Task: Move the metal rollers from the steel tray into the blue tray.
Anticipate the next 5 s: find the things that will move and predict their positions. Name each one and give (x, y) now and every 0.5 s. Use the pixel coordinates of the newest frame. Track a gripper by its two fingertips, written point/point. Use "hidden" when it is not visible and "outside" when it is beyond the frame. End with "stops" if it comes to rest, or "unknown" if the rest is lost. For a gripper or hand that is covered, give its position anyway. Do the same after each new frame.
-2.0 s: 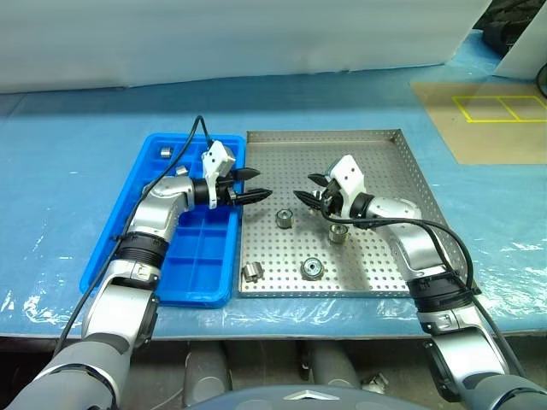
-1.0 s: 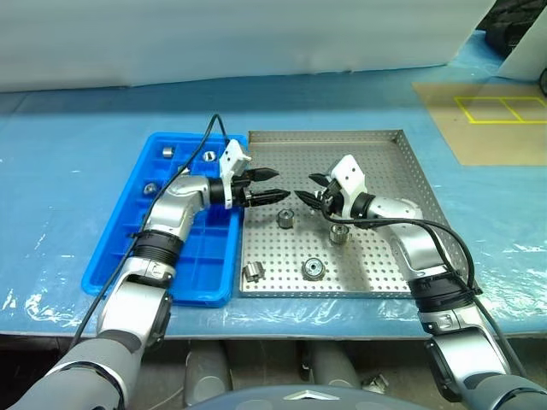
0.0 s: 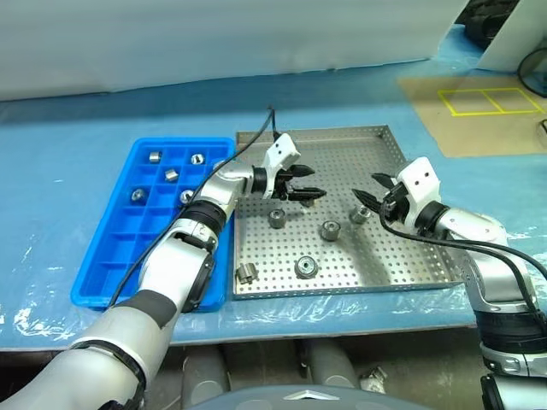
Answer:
metal roller: (308, 199) (306, 200) (297, 193) (284, 179) (271, 164) (226, 187) (176, 207) (142, 226) (145, 231) (147, 228) hidden
metal roller: (277, 219) (276, 220) (275, 220) (272, 221) (269, 222) (280, 223) (292, 224) (300, 224) (302, 222) (297, 222) (278, 222)
metal roller: (330, 231) (327, 230) (323, 229) (320, 228) (317, 228) (327, 231) (341, 237) (349, 241) (348, 239) (346, 236) (329, 230)
metal roller: (246, 273) (244, 275) (242, 276) (239, 277) (236, 278) (244, 276) (255, 273) (262, 270) (261, 269) (258, 269) (246, 272)
metal roller: (360, 214) (357, 213) (352, 212) (348, 211) (344, 210) (350, 212) hidden hidden hidden hidden (359, 214)
metal roller: (306, 267) (304, 268) (301, 267) (298, 267) (295, 267) (303, 269) (316, 272) (323, 273) (320, 271) (317, 270) (305, 266)
left gripper: (315, 172)/(327, 193) (312, 189)/(319, 207) (305, 189)/(310, 205) (295, 173)/(298, 190) (284, 158)/(287, 176) (241, 181)/(243, 198) (189, 199)/(195, 214) (155, 213)/(165, 229) (170, 199)/(186, 221) (243, 170)/(253, 195) (283, 200)/(284, 227)
right gripper: (371, 175)/(351, 190) (376, 179)/(356, 194) (371, 180)/(350, 196) (352, 173)/(333, 189) (333, 165)/(316, 183) (290, 159)/(277, 179) (247, 148)/(237, 169) (229, 146)/(221, 166) (242, 147)/(232, 167) (288, 140)/(274, 157) (344, 156)/(325, 170)

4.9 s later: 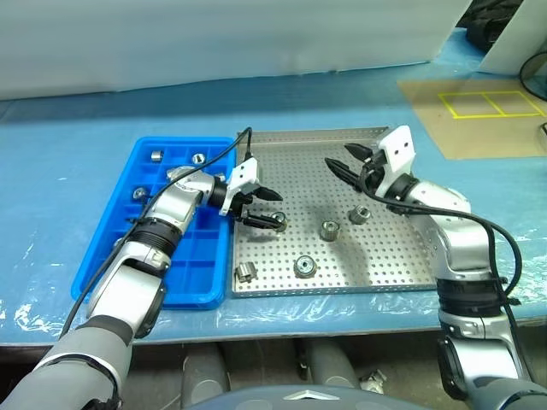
metal roller: hidden (120, 249) (119, 250) (117, 252) hidden (131, 242) (146, 231) hidden hidden hidden hidden
metal roller: (278, 222) (279, 220) (277, 221) (276, 221) (256, 197) (204, 189) (167, 202) (170, 204) (181, 210) (177, 212) (159, 222)
metal roller: (330, 231) (327, 230) (325, 229) (323, 229) (322, 229) (334, 233) (350, 240) (352, 240) (351, 239) (345, 237) (331, 234)
metal roller: (246, 272) (244, 272) (243, 273) (242, 274) (241, 276) (249, 274) (262, 271) (264, 271) (262, 271) (257, 271) (247, 275)
metal roller: (360, 214) (356, 214) (355, 212) (353, 211) (350, 212) (363, 219) hidden hidden hidden (374, 224) (360, 218)
metal roller: (305, 266) (303, 266) (302, 266) (300, 266) (299, 266) (309, 269) (321, 273) (323, 274) (322, 274) (318, 272) (307, 270)
left gripper: (283, 199)/(285, 225) (283, 206)/(282, 231) (284, 211)/(284, 233) (286, 215)/(287, 234) (269, 192)/(269, 210) (216, 180)/(219, 199) (176, 193)/(186, 208) (177, 196)/(189, 210) (192, 189)/(209, 211) (243, 174)/(257, 199) (276, 187)/(285, 211)
right gripper: (344, 145)/(325, 159) (340, 201)/(324, 217) (341, 198)/(325, 215) (343, 196)/(325, 212) (331, 191)/(315, 207) (290, 173)/(278, 191) (264, 175)/(256, 197) (264, 180)/(257, 201) (270, 179)/(262, 199) (304, 176)/(292, 194) (331, 189)/(316, 206)

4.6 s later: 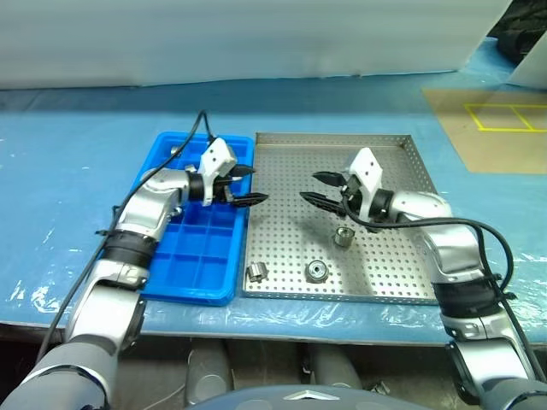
metal roller: hidden hidden hidden (88, 279) (85, 281) (110, 261) (140, 237) hidden hidden hidden hidden
metal roller: (175, 212) (155, 224) (135, 237) (121, 246) (118, 247) (142, 232) (173, 214) (176, 212) (179, 210) (181, 210) (177, 212)
metal roller: (344, 237) (328, 233) (313, 229) (297, 221) (280, 191) (223, 188) (169, 200) (168, 222) (167, 245) (163, 261) (158, 264)
metal roller: (256, 272) (245, 276) (233, 280) (225, 283) (223, 283) (239, 279) (258, 273) stops
metal roller: (374, 224) (357, 217) (340, 209) (327, 205) (325, 204) (348, 214) (376, 225) hidden hidden hidden hidden
metal roller: (317, 272) (305, 269) (292, 267) (283, 266) (282, 266) (299, 269) (319, 273) stops
left gripper: (256, 171)/(268, 196) (281, 191)/(289, 215) (306, 210)/(310, 233) (317, 217)/(318, 233) (301, 186)/(304, 202) (243, 179)/(248, 195) (187, 185)/(195, 203) (181, 202)/(192, 223) (175, 220)/(189, 243) (179, 229)/(194, 254) (203, 236)/(212, 266)
right gripper: (312, 175)/(300, 193) (335, 192)/(320, 209) (359, 209)/(340, 225) (373, 220)/(352, 235) (368, 217)/(349, 233) (327, 199)/(314, 217) (282, 184)/(275, 205) (275, 186)/(268, 206) (268, 188)/(262, 208) (265, 194)/(259, 214) (265, 216)/(261, 238)

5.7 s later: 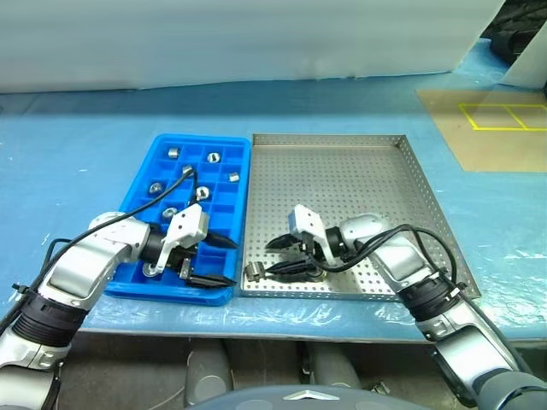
metal roller: hidden hidden hidden hidden hidden (146, 230) hidden (132, 238) hidden hidden hidden
metal roller: (170, 214) hidden hidden hidden hidden (177, 210) (180, 208) hidden (159, 217) hidden hidden
metal roller: (151, 268) (152, 268) (154, 267) (155, 266) (157, 265) (159, 263) (162, 261) (152, 268) (147, 272) stops
metal roller: (255, 271) (256, 267) (258, 262) (268, 250) (249, 233) (230, 215) (231, 217) (219, 219) (214, 221) stops
metal roller: hidden (375, 222) (377, 223) hidden hidden (385, 227) hidden (368, 220) (370, 214) (339, 208) (299, 201)
metal roller: (315, 272) (318, 271) (320, 271) (322, 270) (324, 270) (325, 270) (328, 271) (319, 268) stops
left gripper: (238, 247)/(237, 283) (230, 244)/(232, 279) (226, 240)/(229, 275) (223, 237)/(227, 270) (201, 219)/(209, 251) (180, 202)/(190, 231) (200, 197)/(208, 226) (230, 194)/(236, 222) (241, 197)/(246, 225) (233, 196)/(239, 224) (221, 193)/(229, 222)
right gripper: (265, 247)/(264, 271) (260, 253)/(261, 276) (259, 251)/(259, 272) (267, 242)/(263, 260) (246, 222)/(244, 241) (225, 201)/(225, 222) (253, 163)/(249, 187) (338, 173)/(327, 193) (367, 198)/(356, 214) (338, 198)/(329, 215) (299, 192)/(291, 211)

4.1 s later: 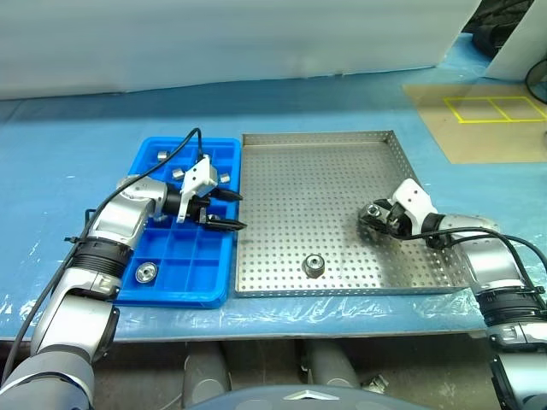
metal roller: hidden hidden hidden (134, 238) (150, 228) (150, 227) (149, 227) hidden hidden (115, 256) hidden
metal roller: (159, 217) hidden hidden (167, 215) (183, 208) (182, 207) (182, 207) hidden hidden hidden hidden
metal roller: (146, 272) (147, 272) (147, 272) (151, 271) (165, 261) (164, 260) (164, 259) (152, 268) hidden hidden (144, 278)
metal roller: (213, 221) (214, 221) (215, 221) (219, 220) (232, 217) hidden (231, 215) hidden hidden hidden hidden
metal roller: (371, 213) (331, 206) (291, 200) (245, 199) (197, 210) (198, 229) (200, 237) (190, 242) (179, 249) hidden (183, 249)
metal roller: (314, 266) (315, 267) (316, 269) (320, 271) (331, 275) hidden (328, 272) (318, 268) (308, 266) (304, 265) (310, 267)
left gripper: (243, 198)/(247, 225) (231, 195)/(237, 224) (219, 193)/(227, 222) (192, 190)/(202, 218) (144, 196)/(159, 224) (158, 196)/(173, 223) (184, 192)/(197, 218) (236, 202)/(241, 229) (273, 218)/(273, 247) (282, 227)/(281, 258) (268, 224)/(269, 256)
right gripper: (370, 203)/(359, 219) (330, 197)/(321, 214) (291, 191)/(284, 210) (246, 190)/(242, 211) (195, 201)/(194, 223) (187, 208)/(187, 238) (238, 200)/(234, 229) (317, 206)/(304, 229) (365, 219)/(344, 240) (368, 229)/(347, 252) (321, 244)/(310, 273)

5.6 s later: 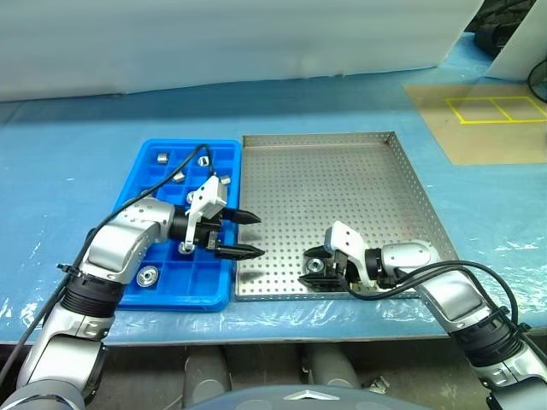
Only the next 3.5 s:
metal roller: hidden hidden (129, 245) (143, 236) (157, 227) hidden hidden hidden
metal roller: hidden hidden hidden hidden (194, 204) (193, 205) (179, 209) (170, 212)
metal roller: (147, 276) (146, 276) (146, 275) (158, 266) (170, 257) (174, 254) (162, 262) (155, 266)
metal roller: hidden hidden (214, 222) hidden hidden (238, 215) (228, 218) (220, 220)
metal roller: (186, 247) (185, 247) (185, 246) (197, 241) (209, 235) (212, 235) (200, 240) (191, 243)
metal roller: (315, 266) (314, 261) (276, 220) (256, 240) (236, 260) (230, 266) (222, 268) (215, 270)
left gripper: (262, 220)/(265, 252) (261, 217)/(264, 249) (222, 195)/(227, 224) (202, 208)/(211, 238) (182, 220)/(195, 252) (187, 200)/(199, 231) (221, 170)/(236, 194) (244, 158)/(261, 177)
right gripper: (303, 254)/(298, 278) (303, 251)/(297, 272) (264, 211)/(261, 231) (243, 225)/(245, 249) (223, 239)/(229, 268) (240, 202)/(242, 230) (290, 154)/(276, 174) (319, 136)/(296, 152)

